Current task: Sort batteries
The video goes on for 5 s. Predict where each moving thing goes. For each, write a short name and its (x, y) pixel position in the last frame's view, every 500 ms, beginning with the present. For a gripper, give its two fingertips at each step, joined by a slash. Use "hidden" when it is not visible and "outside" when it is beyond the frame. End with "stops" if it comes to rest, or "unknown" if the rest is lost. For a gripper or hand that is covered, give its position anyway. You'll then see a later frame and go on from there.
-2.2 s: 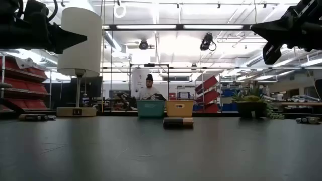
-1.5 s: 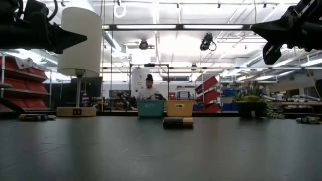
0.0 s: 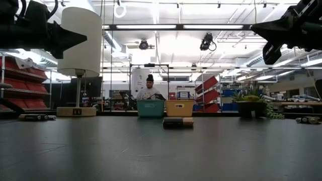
left gripper: (87, 38)/(87, 39) (88, 36)/(88, 37) (89, 35)/(89, 36) (110, 27)/(110, 29) (124, 42)/(123, 43) (133, 62)/(132, 63) (137, 73)/(136, 75) (148, 80)/(146, 82) (155, 86)/(154, 88) (160, 89)/(158, 91) (170, 98)/(167, 99)
right gripper: (250, 27)/(251, 29) (249, 29)/(249, 31) (248, 31)/(248, 33) (246, 35)/(247, 39) (240, 44)/(241, 50) (234, 54)/(235, 59) (226, 58)/(227, 63) (213, 61)/(215, 66) (213, 69)/(215, 74) (214, 73)/(216, 77) (214, 73)/(216, 78)

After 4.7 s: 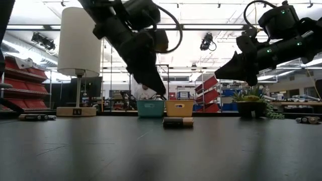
black and copper battery: (178, 121) (178, 121) (178, 121) (178, 121) hidden hidden hidden (180, 121) (182, 120) (184, 119) (187, 119)
left gripper: (165, 93)/(162, 95) (174, 101)/(171, 102) (183, 110)/(179, 110) (189, 117)/(186, 117) (186, 119)/(183, 118) (182, 117)/(179, 116) (178, 99)/(172, 99) (173, 85)/(165, 86) (163, 90)/(157, 90) (156, 93)/(151, 93) (158, 94)/(155, 94)
right gripper: (214, 73)/(216, 77) (215, 73)/(216, 78) (215, 73)/(216, 78) (215, 74)/(216, 78) (215, 74)/(217, 79) (215, 75)/(217, 79) (216, 76)/(218, 80) (217, 77)/(218, 82) stops

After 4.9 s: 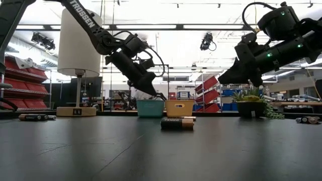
black and copper battery: (177, 124) (177, 124) (177, 124) (178, 125) (178, 125) (179, 125) (180, 124) (186, 120) (182, 87) (171, 66) (160, 65)
black and copper battery: (187, 119) (189, 118) (191, 117) (192, 117) stops
left gripper: (156, 95)/(153, 94) (162, 93)/(160, 93) (168, 92)/(166, 92) (168, 104)/(169, 102) (169, 117)/(172, 113) (170, 127)/(175, 122) (172, 127)/(176, 123) (178, 122)/(181, 119) (175, 88)/(178, 87) (166, 67)/(169, 66) (156, 67)/(159, 65)

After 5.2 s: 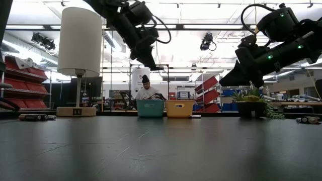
black and copper battery: (157, 68) (151, 85) (146, 98) hidden hidden hidden hidden hidden hidden hidden hidden
left gripper: (153, 69)/(155, 68) (147, 86)/(150, 85) (143, 97)/(145, 96) (140, 98)/(142, 97) (130, 93)/(132, 92) (111, 82)/(113, 81) (57, 93)/(60, 92) (47, 104)/(51, 103) (46, 100)/(51, 98) (47, 87)/(53, 86) (48, 96)/(54, 96)

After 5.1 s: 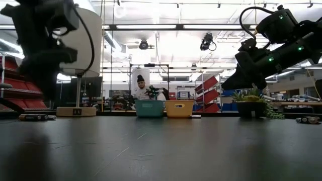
dark battery: (39, 118) (39, 118) (39, 118) (39, 118) (39, 118) (40, 118) (53, 107) (76, 95) (110, 90) (138, 83) hidden
left gripper: (48, 99)/(54, 99) (37, 109)/(47, 109) (30, 113)/(50, 113) (29, 118)/(51, 119) (28, 119)/(49, 120) (31, 119)/(49, 120) (44, 107)/(62, 109) (69, 96)/(86, 94) (103, 93)/(116, 88) (134, 86)/(144, 80) (141, 87)/(150, 83)

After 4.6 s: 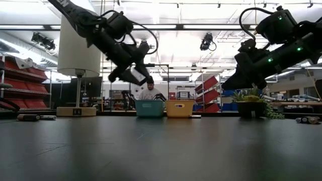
left gripper: (140, 84)/(149, 78) (142, 88)/(151, 84) (143, 92)/(152, 91) (149, 94)/(158, 92) (146, 88)/(153, 85) (113, 86)/(119, 82) (51, 100)/(64, 96) (21, 113)/(40, 110) (26, 117)/(42, 115) (28, 121)/(40, 119) (18, 122)/(29, 119)

